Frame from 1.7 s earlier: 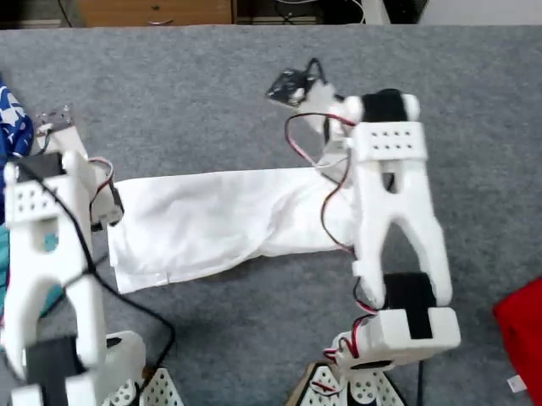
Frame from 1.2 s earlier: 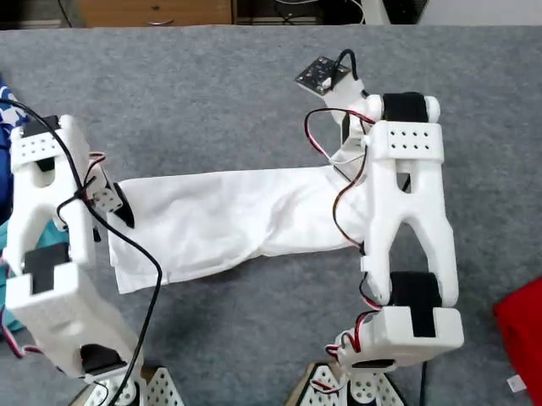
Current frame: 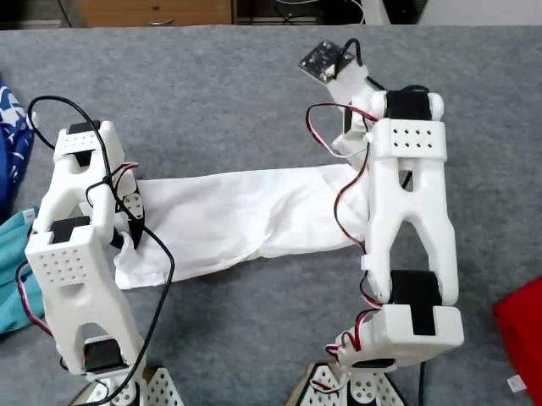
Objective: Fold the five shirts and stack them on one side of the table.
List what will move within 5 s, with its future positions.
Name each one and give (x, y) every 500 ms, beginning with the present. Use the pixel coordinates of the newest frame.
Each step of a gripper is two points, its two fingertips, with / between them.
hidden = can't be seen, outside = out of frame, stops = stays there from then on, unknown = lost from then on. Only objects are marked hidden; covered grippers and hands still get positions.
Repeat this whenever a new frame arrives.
white shirt: (237, 220) (254, 215) (272, 210) (294, 208) (299, 208) stops
left gripper: (135, 250)/(123, 249) (170, 216)/(160, 216) (211, 191)/(204, 191) (281, 196)/(274, 194) (310, 201)/(303, 198) (329, 206)/(322, 203) (335, 208)/(328, 205) (291, 196)/(283, 193) (246, 184)/(237, 182) (232, 182)/(223, 180) (218, 180)/(209, 178)
right gripper: (366, 178)/(373, 173) (447, 166)/(454, 162) (512, 156)/(521, 154) (517, 160)/(526, 157) (521, 162)/(529, 159) (524, 164)/(532, 161) (513, 166)/(521, 162) (446, 167)/(454, 163) (379, 168)/(386, 163) (348, 185)/(356, 179) (318, 201)/(326, 195)

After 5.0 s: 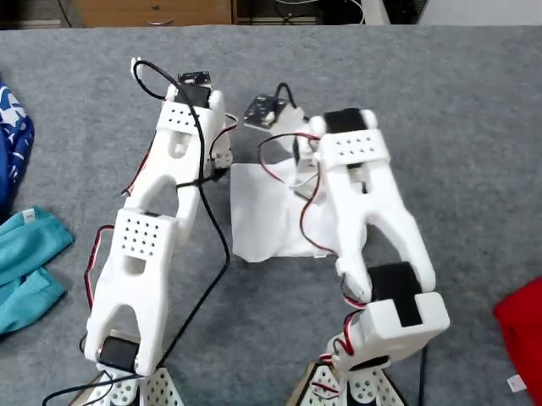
left gripper: (218, 180)/(209, 178) (194, 188)/(158, 197) (190, 194)/(151, 205) (191, 195)/(152, 206) (191, 195)/(152, 206) (188, 202)/(162, 206) (202, 198)/(183, 199) (226, 186)/(212, 186) (250, 174)/(241, 173) (255, 183)/(246, 181) (261, 192)/(251, 190)
right gripper: (318, 201)/(326, 195) (303, 206)/(311, 200) (303, 204)/(311, 198) (326, 220)/(333, 214) (353, 240)/(361, 234) (359, 231)/(367, 225) (362, 225)/(369, 219) (362, 221)/(370, 216) (362, 217)/(370, 212) (357, 226)/(365, 221) (352, 235)/(359, 229)

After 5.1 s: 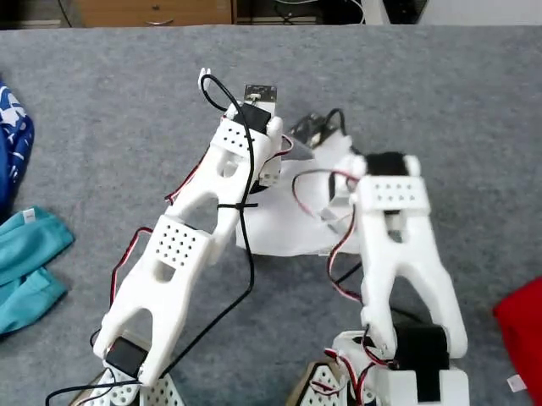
white shirt: (302, 207) (305, 208) (307, 208) (303, 209) (303, 209) (303, 208) (303, 207) (302, 204) (297, 200) (312, 203) (406, 248)
left gripper: (262, 194)/(252, 192) (262, 194)/(252, 192) (261, 191)/(252, 189) (249, 176)/(239, 174) (201, 166)/(191, 164) (172, 159)/(162, 158) stops
right gripper: (351, 237)/(358, 231) (362, 253)/(370, 247) (375, 253)/(383, 248) (368, 247)/(379, 248) (347, 241)/(367, 251) (333, 231)/(359, 250) (331, 216)/(358, 242) (332, 206)/(358, 232) (338, 203)/(354, 219) (363, 206)/(370, 214) (442, 263)/(447, 272)

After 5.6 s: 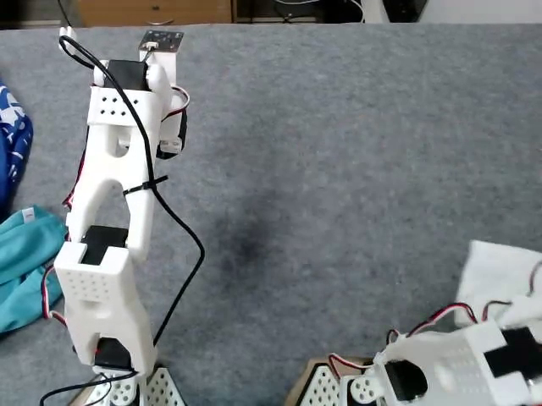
white shirt: (518, 303) (540, 335) stops
teal shirt: (12, 272) (12, 272) (12, 272) (12, 272) (12, 272) (11, 273) (8, 274) (13, 261) (51, 252) (109, 253) (123, 254)
left gripper: (170, 159)/(161, 158) (170, 159)/(161, 158) (170, 159)/(161, 158) (126, 165)/(116, 166) (90, 169)/(80, 173) outside outside outside (56, 263)/(49, 269) (91, 270)/(81, 276) (17, 290)/(3, 301)
right gripper: (537, 332)/(539, 342) outside outside outside outside (314, 170)/(348, 172) (253, 187)/(282, 180) (278, 180)/(308, 175) (327, 183)/(359, 184) (323, 215)/(353, 213) (230, 250)/(254, 235)

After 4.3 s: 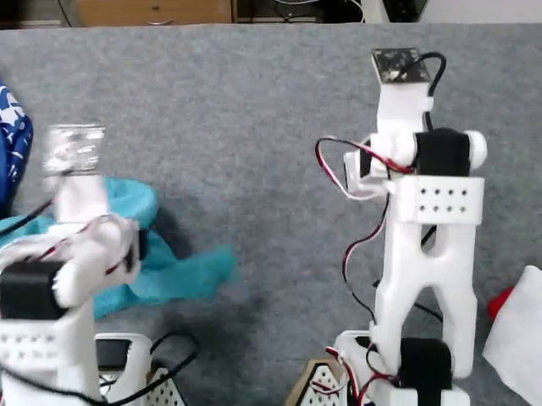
teal shirt: (102, 252) (120, 253) (122, 254) (123, 254) (123, 254) (123, 254) (123, 254) (135, 254) (166, 253) (195, 252) (201, 250)
left gripper: (130, 262)/(120, 266) (33, 282)/(21, 291) (26, 302)/(6, 318) (52, 312)/(18, 334) (81, 292)/(39, 327) (74, 262)/(31, 299) (64, 255)/(23, 289) (61, 228)/(45, 238) (174, 240)/(164, 239) (271, 242)/(252, 238) (183, 193)/(127, 201)
right gripper: (360, 200)/(391, 205) (268, 237)/(295, 227) (171, 265)/(189, 248) (196, 201)/(215, 188) (299, 139)/(325, 138) (304, 154)/(330, 151) (286, 166)/(312, 161) (283, 167)/(308, 162) (349, 176)/(374, 178) (411, 186)/(436, 194) (380, 191)/(407, 195)

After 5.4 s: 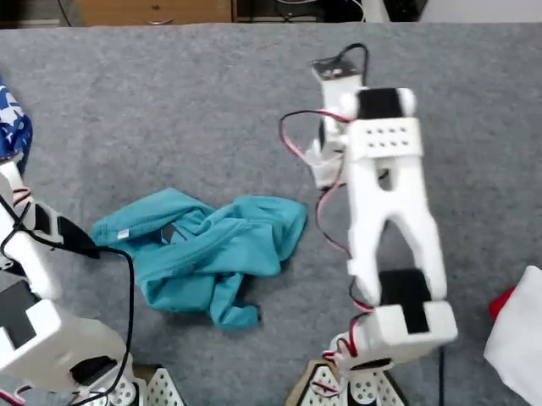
left gripper: (100, 258)/(37, 282) (125, 255)/(75, 273) (131, 245)/(83, 260) (127, 236)/(84, 246) (117, 233)/(87, 237) (115, 235)/(88, 238) (118, 240)/(90, 244) (114, 239)/(92, 243) (108, 237)/(94, 241) (103, 234)/(95, 237) (101, 228)/(94, 231)
right gripper: (326, 194)/(349, 192) (283, 198)/(302, 196) (288, 196)/(307, 194) (299, 194)/(318, 192) (299, 194)/(318, 192) (299, 195)/(318, 193) (300, 198)/(318, 196) (301, 201)/(318, 199) (301, 204)/(317, 202) (300, 206)/(315, 205) (291, 206)/(309, 204)

